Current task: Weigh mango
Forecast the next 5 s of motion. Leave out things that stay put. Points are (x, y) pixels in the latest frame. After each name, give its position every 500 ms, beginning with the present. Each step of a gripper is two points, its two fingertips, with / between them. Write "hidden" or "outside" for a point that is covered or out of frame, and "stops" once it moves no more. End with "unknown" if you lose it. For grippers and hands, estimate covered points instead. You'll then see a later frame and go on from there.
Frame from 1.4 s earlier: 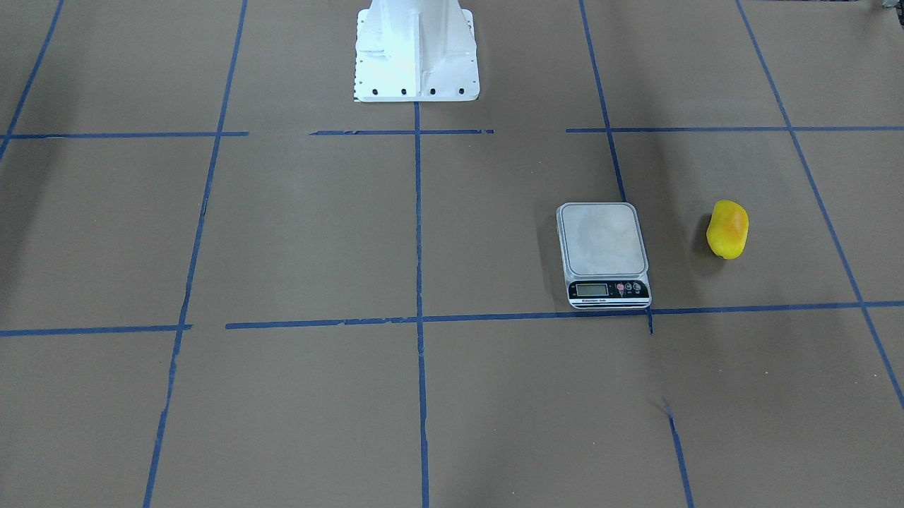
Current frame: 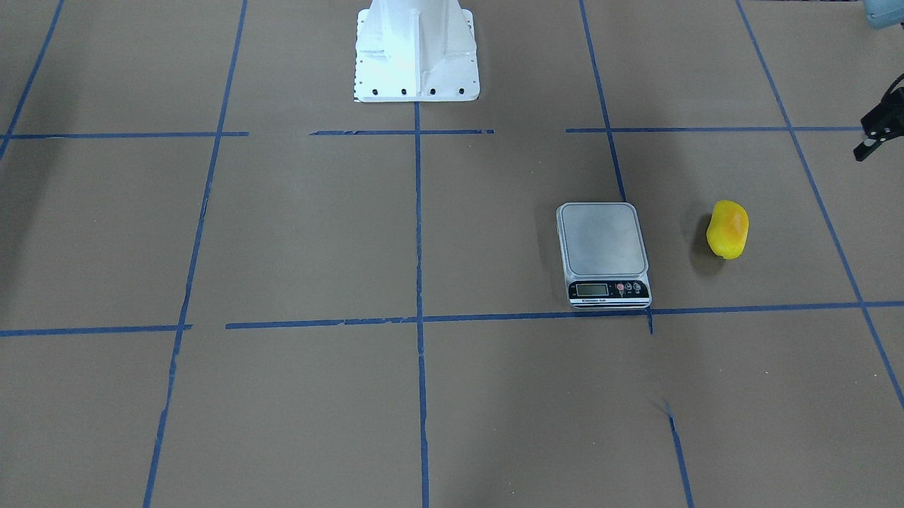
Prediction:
yellow mango: (727, 229) (727, 229) (727, 229) (729, 223) (733, 210) (737, 197) (704, 193) (642, 196) (626, 209) (619, 224) (612, 238)
robot's left gripper: outside/(861, 159) (844, 206)/(787, 195) (778, 229)/(730, 220) (754, 239)/(709, 232) (745, 248)/(705, 242) (739, 218)/(709, 212) (756, 206)/(718, 203) (659, 211)/(625, 210) (628, 244)/(597, 243) (625, 257)/(595, 256) (635, 253)/(588, 249)

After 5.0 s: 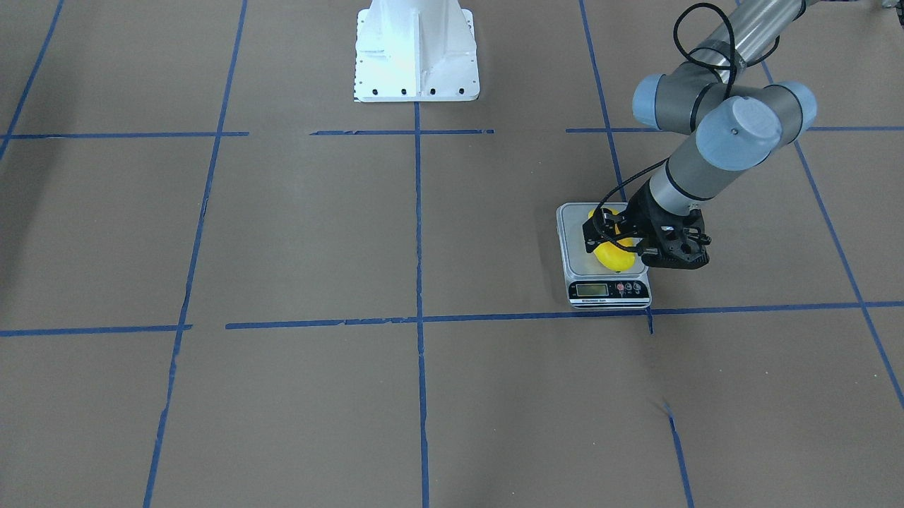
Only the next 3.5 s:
robot's left gripper: (635, 253)/(588, 249) (696, 224)/(639, 213) (883, 210)/(816, 195) outside outside outside stops

